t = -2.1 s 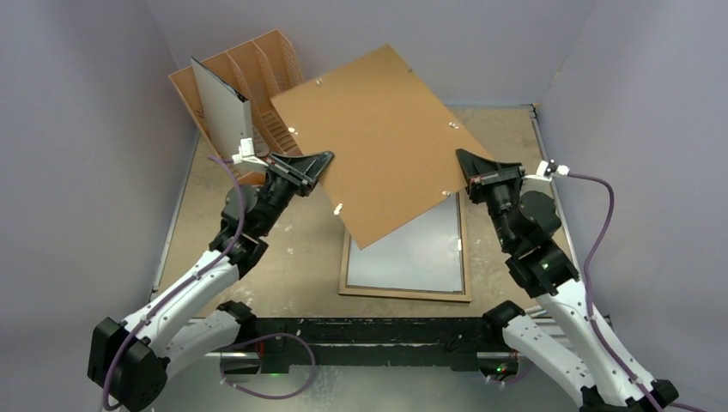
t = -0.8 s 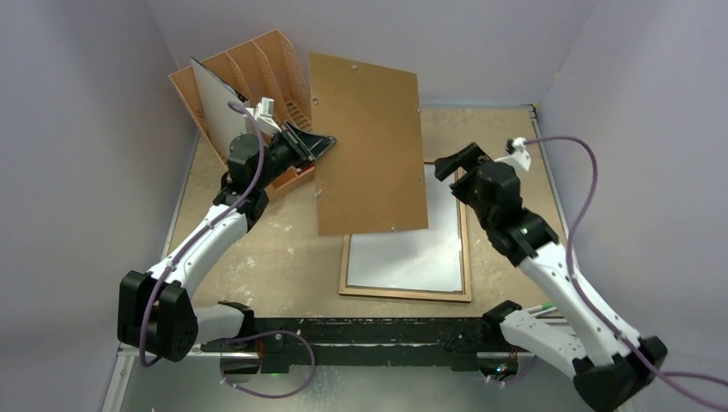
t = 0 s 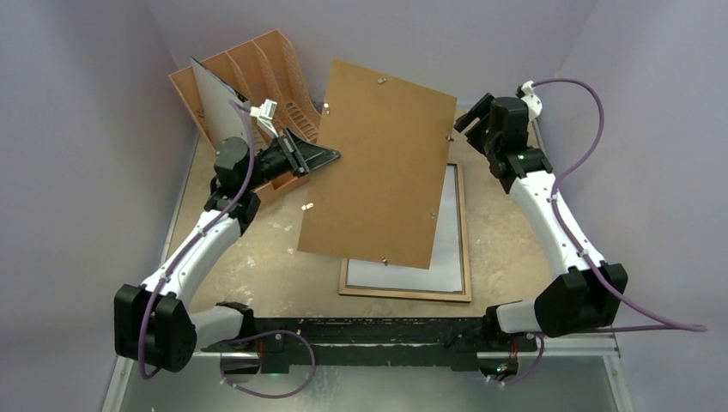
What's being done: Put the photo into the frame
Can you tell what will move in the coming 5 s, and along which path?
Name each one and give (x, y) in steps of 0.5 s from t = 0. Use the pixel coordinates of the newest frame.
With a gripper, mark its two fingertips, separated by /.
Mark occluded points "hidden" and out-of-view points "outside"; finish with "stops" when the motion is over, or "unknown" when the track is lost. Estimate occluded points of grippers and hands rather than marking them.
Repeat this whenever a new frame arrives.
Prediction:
brown backing board: (381, 167) (381, 162) (380, 166) (380, 171) (381, 174) (382, 172) (382, 171) (382, 170) (381, 183) (393, 209) (400, 215)
robot's left gripper: (338, 152)/(338, 152) (337, 148)/(337, 147) (336, 154)/(336, 153) (340, 163)/(340, 161) (343, 158)/(343, 157) (344, 155)/(345, 153) (345, 154)/(345, 153) (345, 151)/(345, 149) (345, 160)/(345, 158) (364, 197)/(365, 195) (366, 195)/(367, 194)
robot's right gripper: (460, 120)/(480, 137) (448, 136)/(463, 146) (452, 146)/(469, 156) (393, 213)/(398, 210) (382, 238)/(385, 234) (385, 245)/(387, 242) (390, 243)/(393, 241) (398, 239)/(403, 238) (411, 200)/(430, 203) (443, 177)/(465, 192) (460, 198)/(479, 216)

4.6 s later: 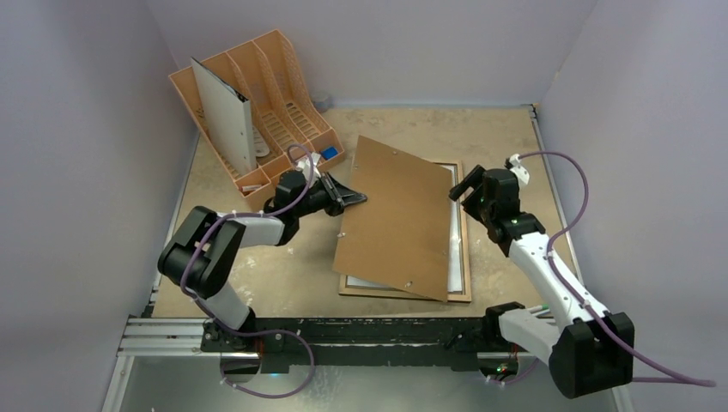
robot's left gripper: (365, 197)/(366, 196) (367, 196)/(368, 195) (373, 199)/(374, 197) (372, 204)/(372, 203) (373, 202)/(373, 200) (375, 205)/(376, 203) (372, 207)/(386, 198) (357, 217)/(380, 212) (356, 217)/(377, 215) (341, 218)/(367, 221) (349, 217)/(361, 218)
robot's right gripper: (453, 189)/(474, 206) (462, 200)/(481, 218) (460, 208)/(478, 226) (462, 205)/(479, 224) (457, 211)/(474, 228) stops

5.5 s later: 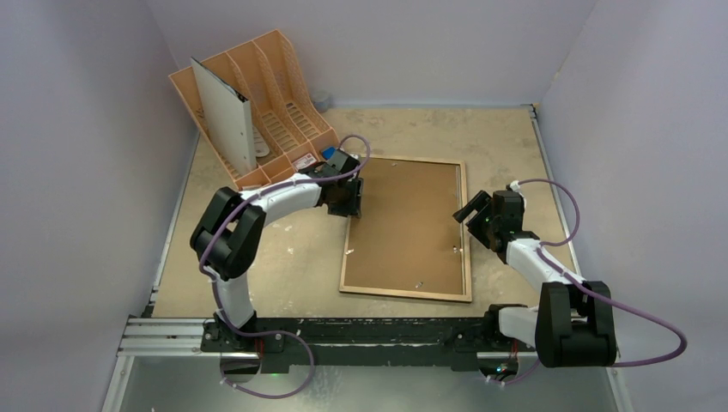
robot's left gripper: (348, 214)/(360, 215) (351, 209)/(365, 209) (353, 210)/(366, 210) (351, 209)/(368, 209) (353, 209)/(369, 208) (365, 213)/(378, 212) (348, 205)/(366, 204) (333, 229)/(343, 227) (336, 231)/(345, 228) (339, 229)/(350, 226) (341, 231)/(353, 227)
robot's right gripper: (456, 215)/(473, 230) (456, 215)/(474, 231) (456, 217)/(474, 233) (456, 218)/(473, 234) (453, 215)/(471, 231) (448, 213)/(465, 226) (447, 206)/(463, 216) (375, 238)/(380, 240) (340, 244)/(343, 244) stops

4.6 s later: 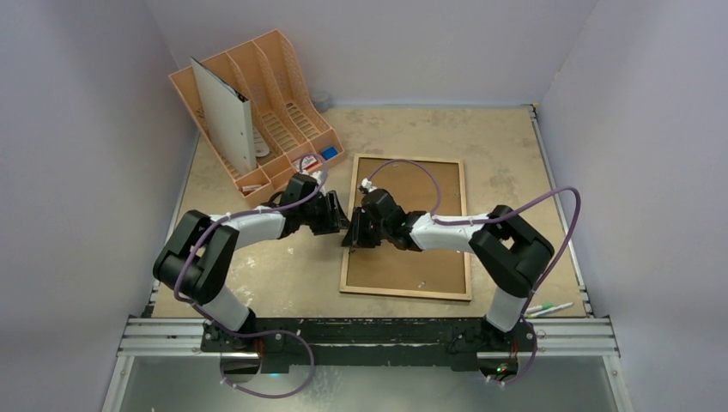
robot's right gripper: (344, 244)/(347, 244) (344, 248)/(348, 247) (349, 252)/(353, 252) (348, 251)/(352, 251) (348, 257)/(352, 257) (350, 262)/(355, 261) (351, 261)/(358, 262) (349, 255)/(355, 256) (349, 252)/(356, 253) (370, 215)/(380, 219) (359, 189)/(370, 193)

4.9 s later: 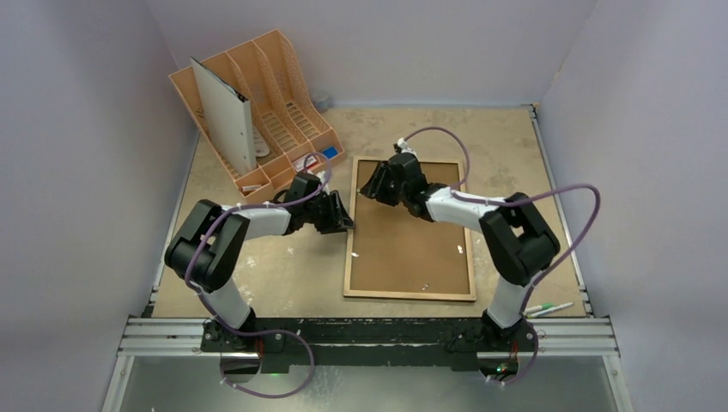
robot's right gripper: (363, 191)/(373, 194) (351, 190)/(361, 192) (348, 187)/(357, 188) (347, 189)/(356, 190) (356, 178)/(366, 180) (390, 166)/(400, 171) (387, 165)/(396, 169) (387, 159)/(394, 163) (389, 158)/(398, 162) (425, 156)/(449, 164) (459, 200)/(482, 210)

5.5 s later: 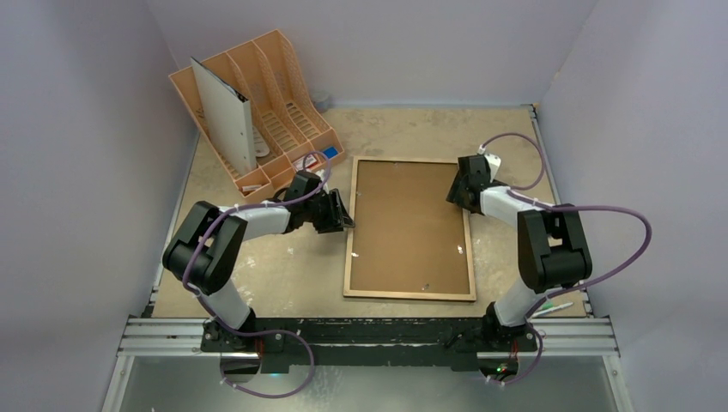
brown backing board: (408, 226) (408, 226) (408, 226) (408, 226) (408, 226) (400, 222) (391, 219) stops
wooden picture frame: (408, 226) (408, 226) (408, 226) (408, 226) (408, 226) (400, 222) (391, 219) stops
robot's left gripper: (343, 228)/(353, 224) (343, 228)/(353, 224) (343, 228)/(353, 224) (341, 228)/(352, 225) (341, 230)/(353, 226) (329, 223)/(343, 218) (324, 226)/(338, 221) (324, 227)/(338, 222) (324, 227)/(338, 222) (316, 225)/(334, 219) (309, 248)/(326, 242)
robot's right gripper: (457, 199)/(476, 206) (462, 195)/(469, 198) (461, 194)/(473, 199) (458, 198)/(479, 210) (450, 236)/(469, 249) (430, 237)/(449, 245) (435, 244)/(449, 250) (443, 244)/(450, 248) (441, 246)/(447, 249) (428, 229)/(440, 234) (387, 263)/(397, 264)

